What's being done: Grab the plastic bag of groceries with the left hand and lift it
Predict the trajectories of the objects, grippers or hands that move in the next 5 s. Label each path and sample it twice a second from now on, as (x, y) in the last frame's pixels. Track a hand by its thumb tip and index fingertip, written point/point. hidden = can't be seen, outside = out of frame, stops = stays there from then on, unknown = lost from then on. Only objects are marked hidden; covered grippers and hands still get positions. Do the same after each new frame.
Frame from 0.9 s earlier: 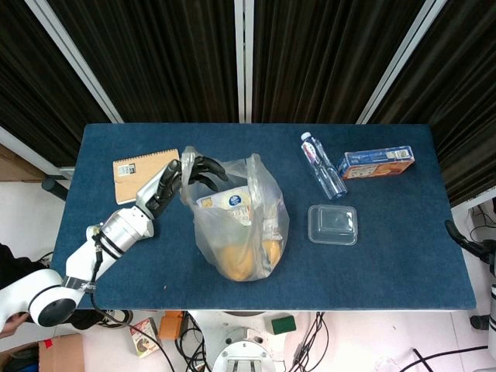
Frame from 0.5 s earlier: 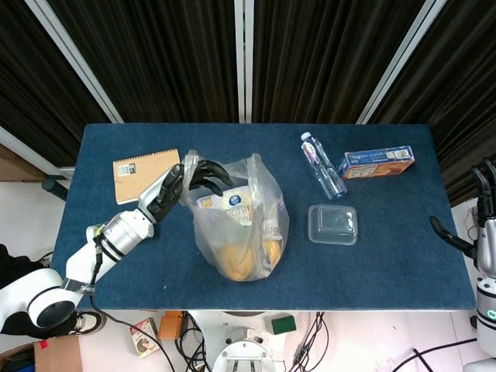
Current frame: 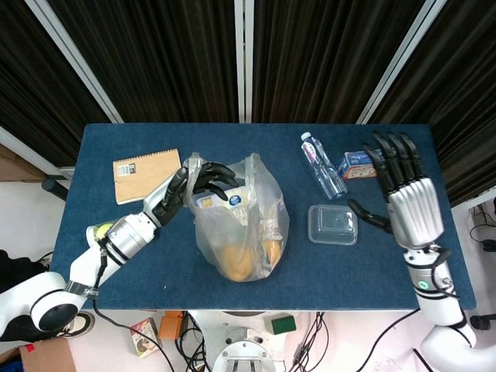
translucent plastic grocery bag: (239, 218) (239, 218) (239, 219) (239, 219) (239, 218) (239, 216) (239, 213) (240, 211) (235, 211) (226, 209) (220, 194)
left robot hand: (184, 169)/(235, 176) (184, 169)/(234, 174) (188, 172)/(236, 179) (195, 176)/(240, 183) (205, 172)/(249, 181) (218, 160)/(257, 177) (231, 167)/(272, 183) (219, 165)/(265, 191) (199, 149)/(246, 189) (188, 129)/(245, 166) (196, 112)/(257, 140)
right robot hand: (350, 202)/(365, 145) (274, 199)/(267, 140) (253, 197)/(234, 129) (234, 186)/(212, 114) (226, 167)/(209, 97) (225, 158)/(208, 87) (225, 147)/(206, 75) (238, 142)/(227, 67) (263, 153)/(252, 76) (295, 180)/(292, 116) (371, 206)/(408, 143)

